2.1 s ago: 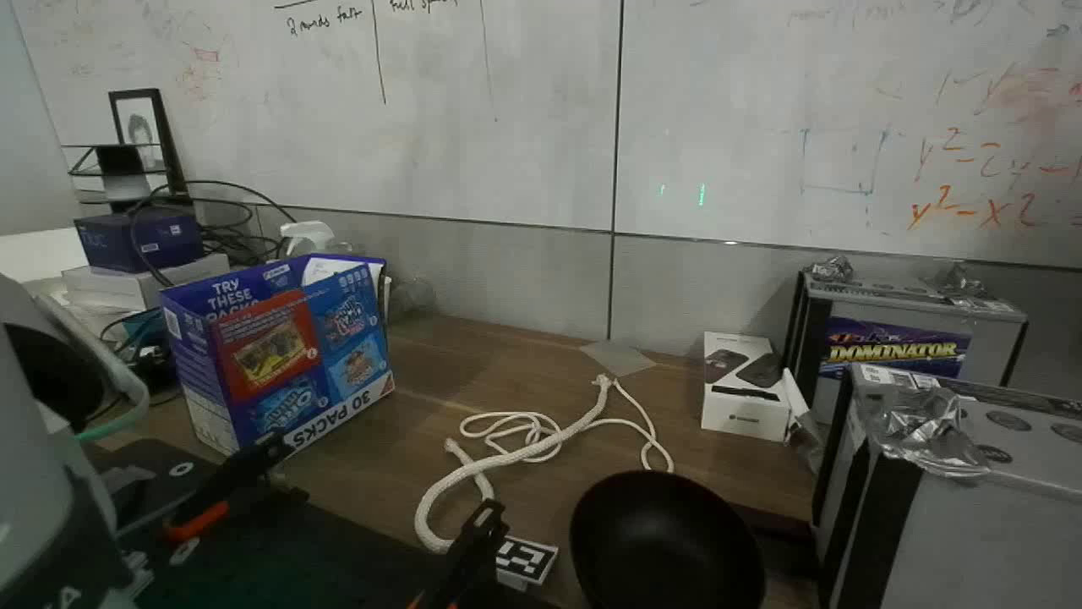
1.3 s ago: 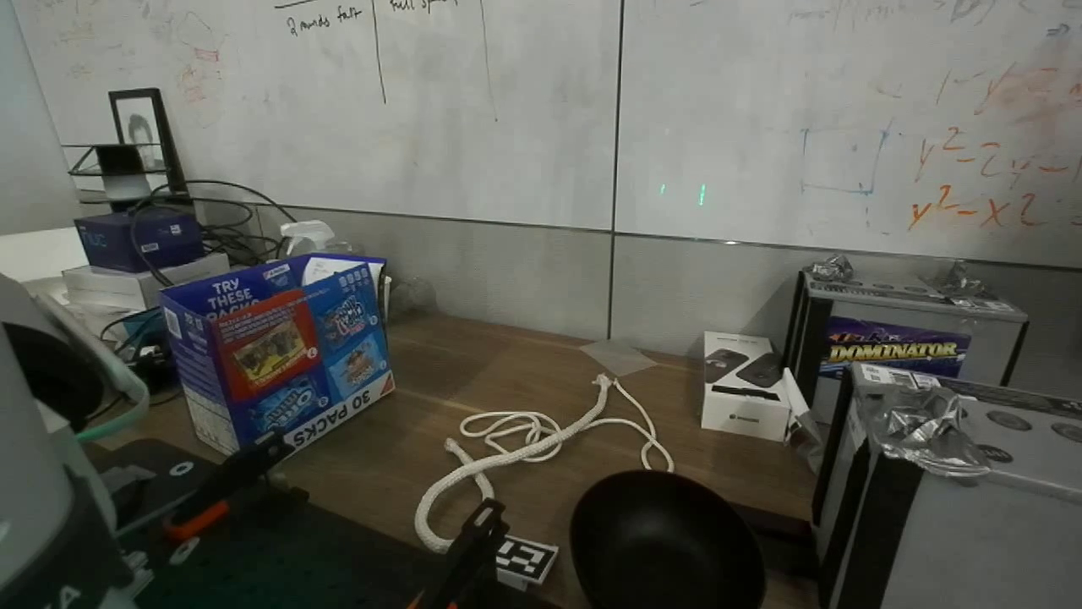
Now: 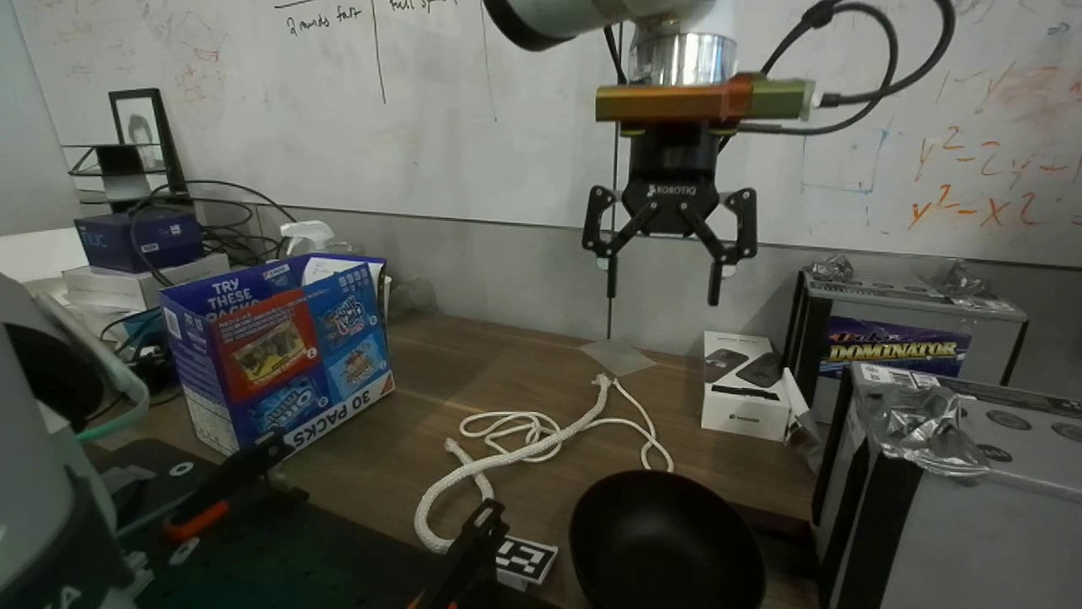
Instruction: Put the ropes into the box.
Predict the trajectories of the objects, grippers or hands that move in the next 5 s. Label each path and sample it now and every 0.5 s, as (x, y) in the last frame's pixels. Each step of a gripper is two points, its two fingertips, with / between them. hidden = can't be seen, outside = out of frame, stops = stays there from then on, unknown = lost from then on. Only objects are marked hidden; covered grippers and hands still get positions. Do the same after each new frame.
gripper: (709, 296)/(617, 292) (649, 351)/(573, 344) (633, 380)/(567, 374) (609, 409)/(549, 397) (583, 424)/(529, 408) (571, 433)/(519, 415) (562, 436)/(512, 418) (565, 435)/(514, 417) (570, 440)/(519, 422) (571, 441)/(521, 423) (567, 433)/(518, 416)

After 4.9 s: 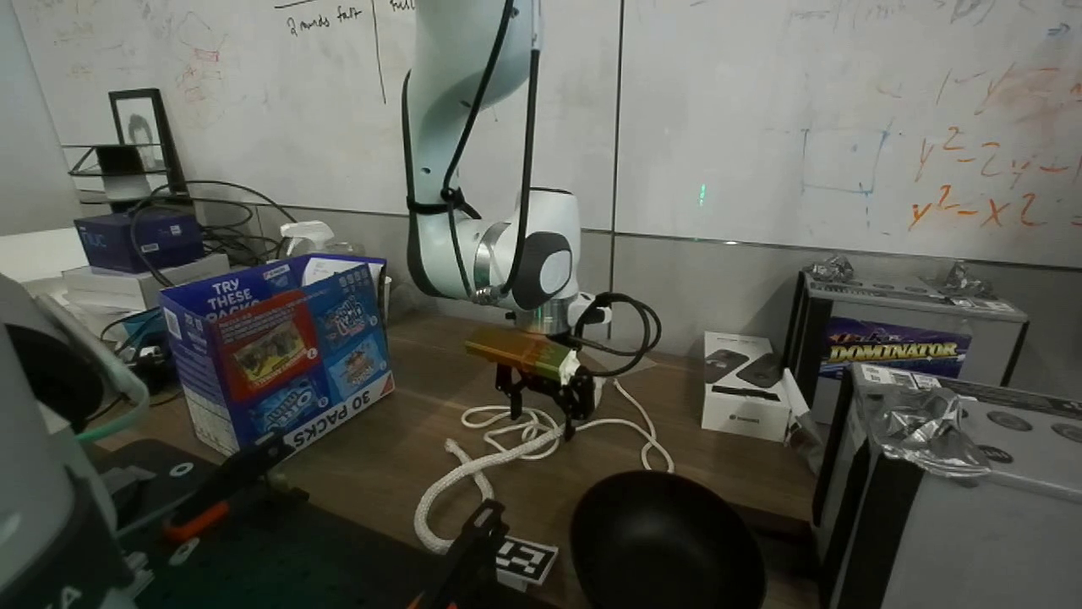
thin white rope: (549, 428) (549, 428) (549, 428) (555, 426) (562, 425) (569, 423) (577, 397) (561, 306) (510, 196) (421, 115) (330, 91)
thick white rope: (489, 469) (489, 469) (489, 469) (489, 468) (490, 468) (490, 467) (510, 448) (546, 390) (547, 364) (510, 434) (502, 438)
gripper: (567, 433)/(517, 416) (573, 438)/(523, 422) (575, 439)/(524, 423) (576, 437)/(526, 421) (573, 435)/(533, 423) (568, 430)/(556, 427) (581, 398)/(574, 396) (565, 274)/(558, 273) (514, 142)/(506, 141) (418, 35)/(410, 35) outside

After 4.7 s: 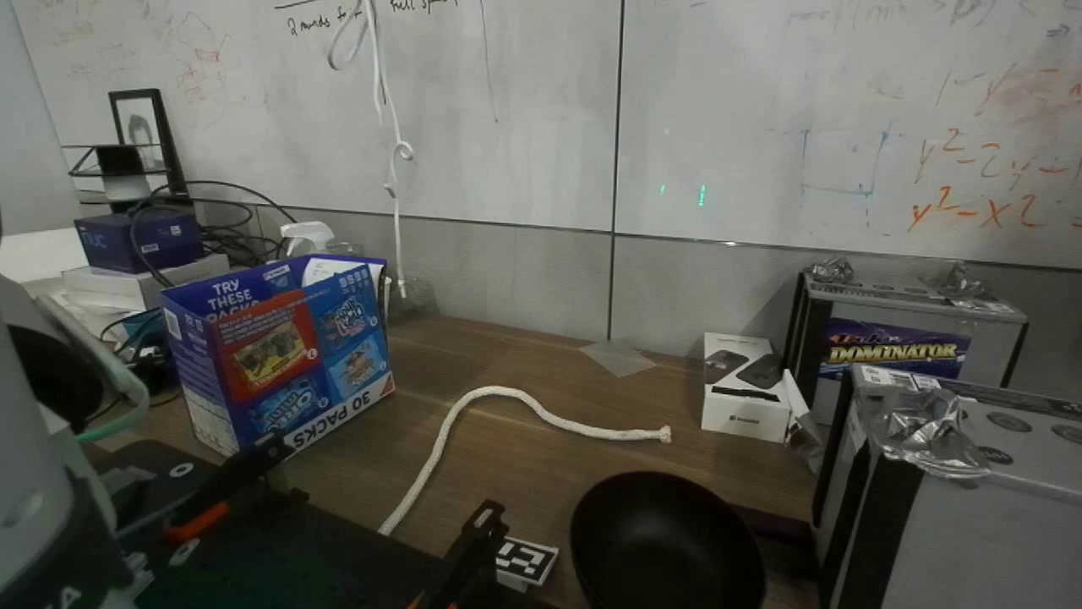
thin white rope: (380, 95) (287, 88) (244, 104) hidden hidden hidden hidden hidden hidden hidden hidden
gripper: outside outside (228, 6)/(218, 5) (237, 89)/(227, 87) (247, 116)/(238, 114) (263, 121)/(222, 113) (298, 115)/(227, 101) (420, 137)/(352, 137) (496, 183)/(430, 188) (535, 248)/(469, 249) (543, 302)/(485, 297)

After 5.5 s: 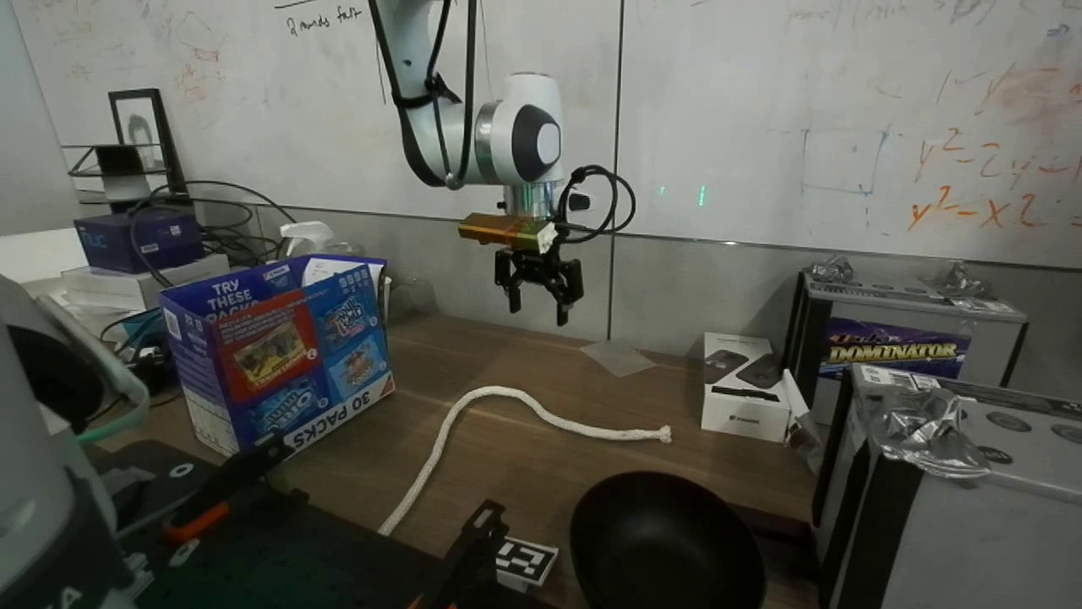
gripper: (560, 320)/(516, 310) (582, 340)/(549, 328) (550, 356)/(527, 342) (536, 353)/(524, 331) (515, 380)/(506, 355) (489, 399)/(478, 370) (482, 404)/(466, 375) (490, 411)/(465, 383) (498, 411)/(467, 385) stops

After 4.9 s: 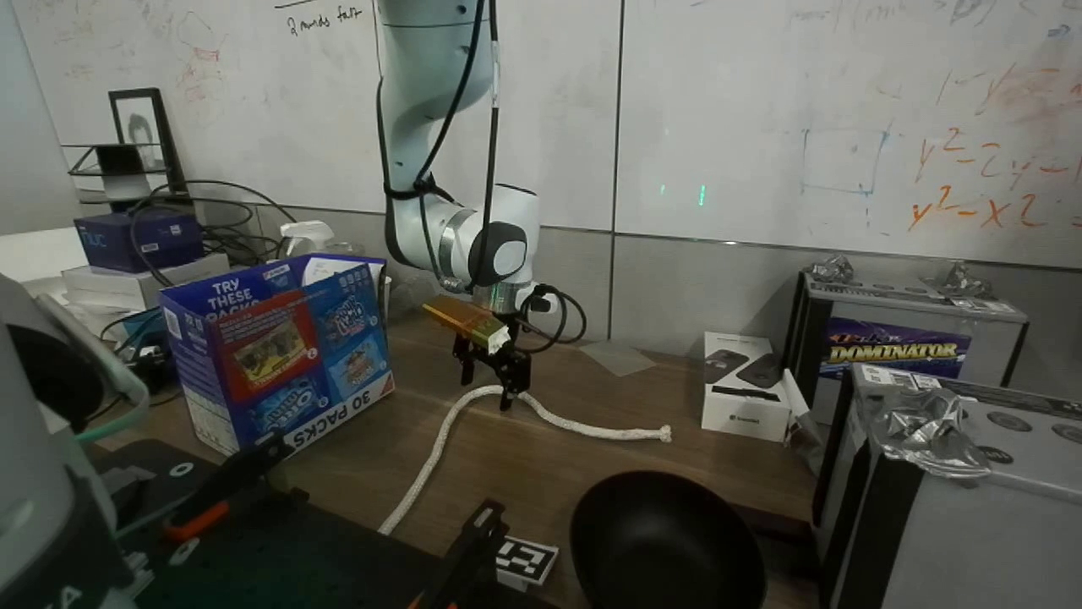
thick white rope: (502, 438) (505, 436) (507, 433) (508, 428) (505, 417) (481, 385) (448, 306) (404, 232) (352, 171) (308, 158) (287, 148)
gripper: (504, 406)/(468, 384) (505, 405)/(475, 389) (495, 397)/(487, 394) (515, 397)/(509, 394) (523, 376)/(516, 373) (478, 319)/(471, 314) (440, 217)/(433, 212) (391, 139)/(384, 134) (325, 81)/(316, 76) (267, 67)/(258, 63) (247, 56)/(238, 53)

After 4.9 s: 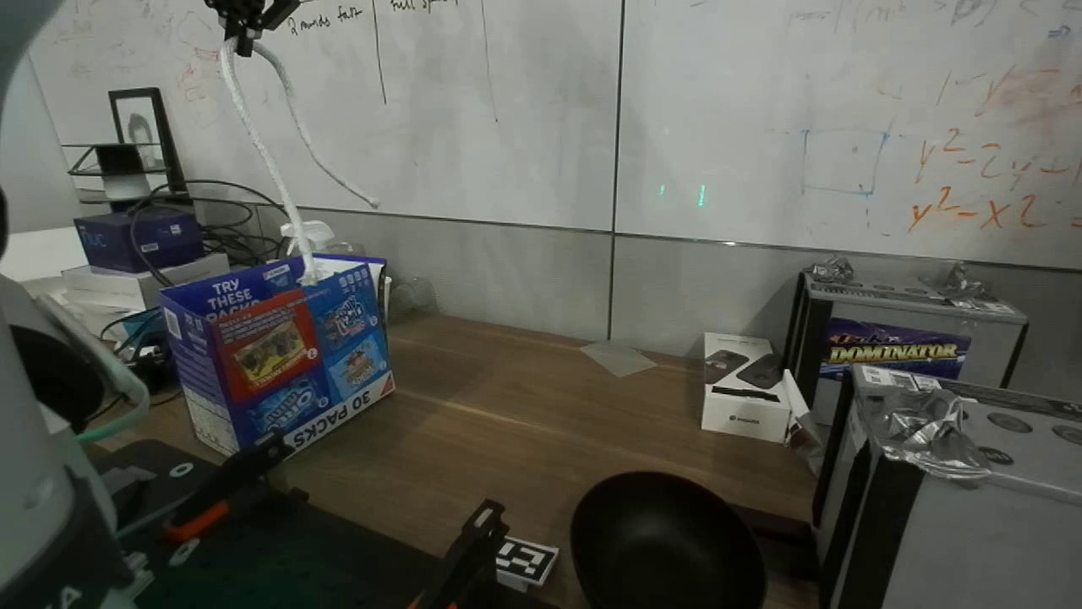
thick white rope: (289, 149) (276, 139) (281, 165) (272, 186) (260, 204) (242, 212) (225, 214) (223, 223) hidden hidden hidden
gripper: (248, 58)/(238, 55) (252, 50)/(243, 47) (257, 68)/(247, 65) (253, 83)/(244, 80) (242, 100)/(233, 98) (214, 109)/(203, 106) (193, 110)/(182, 106) (195, 125)/(182, 120) (224, 135)/(174, 117) (314, 128)/(241, 110) (413, 40)/(330, 37)

